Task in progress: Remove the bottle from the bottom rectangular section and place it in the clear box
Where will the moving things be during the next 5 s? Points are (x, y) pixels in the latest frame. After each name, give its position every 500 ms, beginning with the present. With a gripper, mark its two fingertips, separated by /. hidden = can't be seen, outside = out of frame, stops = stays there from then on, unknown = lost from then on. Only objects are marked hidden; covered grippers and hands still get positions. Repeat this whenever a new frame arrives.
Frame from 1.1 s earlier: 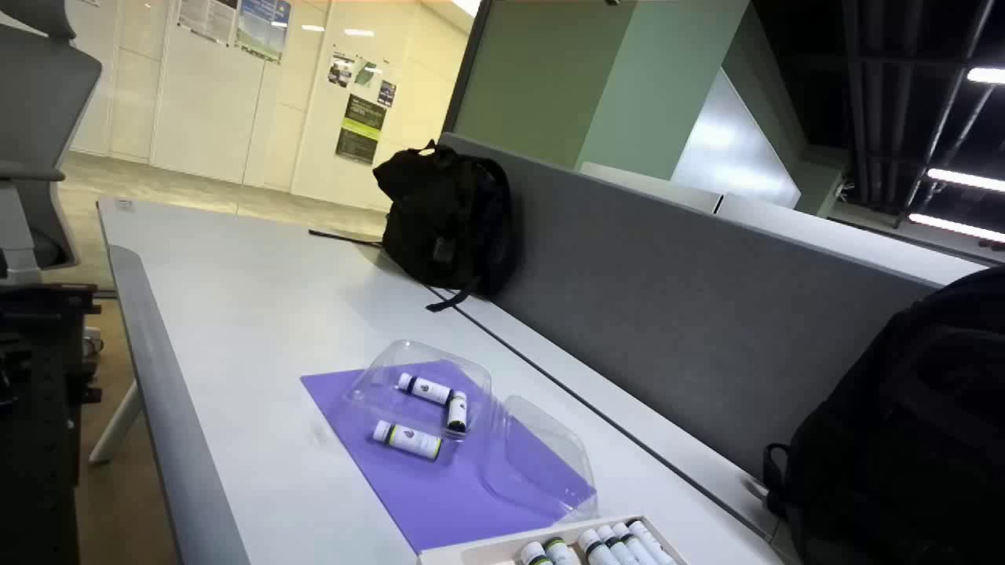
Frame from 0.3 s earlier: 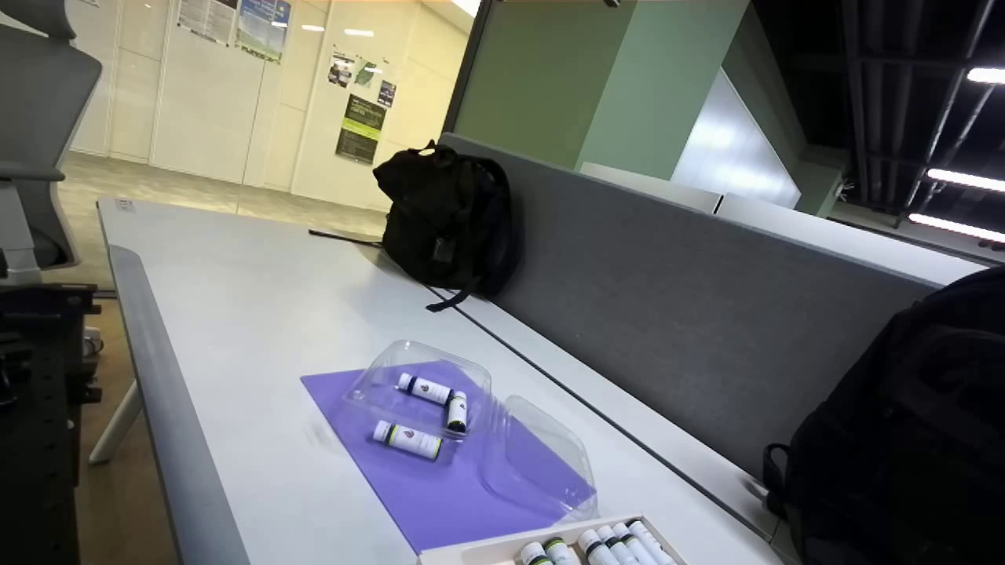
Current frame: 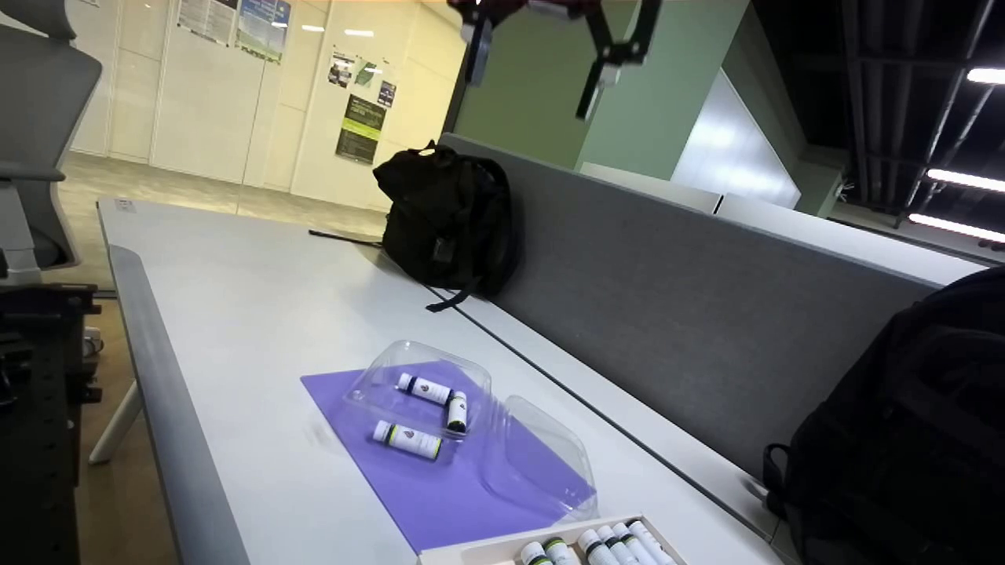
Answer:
gripper: (581, 117)/(480, 86) (556, 355)/(447, 298) (573, 391)/(464, 333) (699, 437)/(572, 412) (740, 469)/(618, 454) (738, 458)/(625, 455) (629, 504)/(543, 509) outside outside outside outside

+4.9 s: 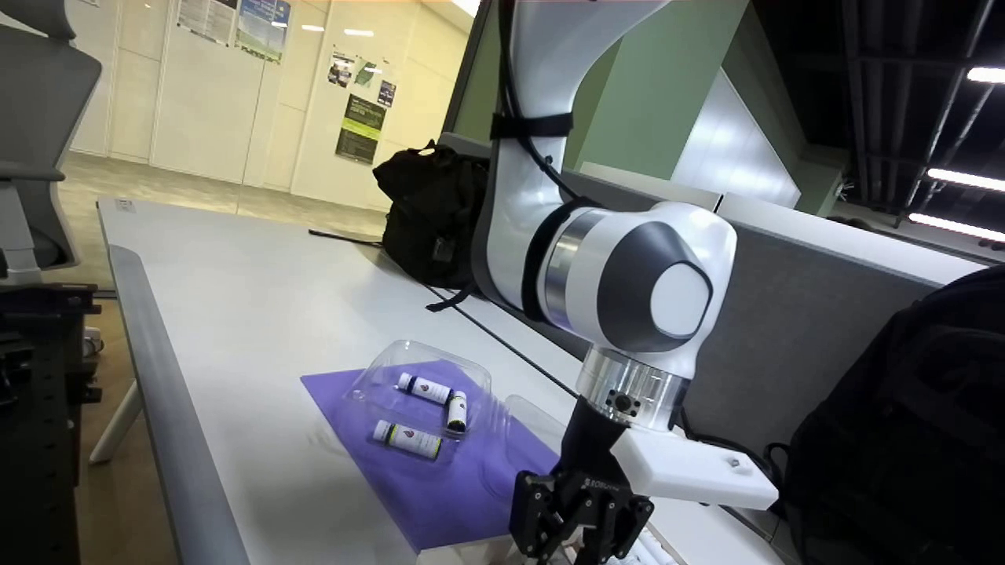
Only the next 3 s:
white bottle with dark green band: hidden hidden (565, 562) (573, 512) (529, 427) (469, 387) (419, 396)
white bottle with light green band: (567, 559) (568, 558) (581, 549) (590, 501) (540, 416) (479, 379) (439, 401)
gripper: outside outside outside (596, 511)/(554, 500) (548, 431)/(513, 422) (480, 380)/(449, 372) (468, 396)/(427, 382)

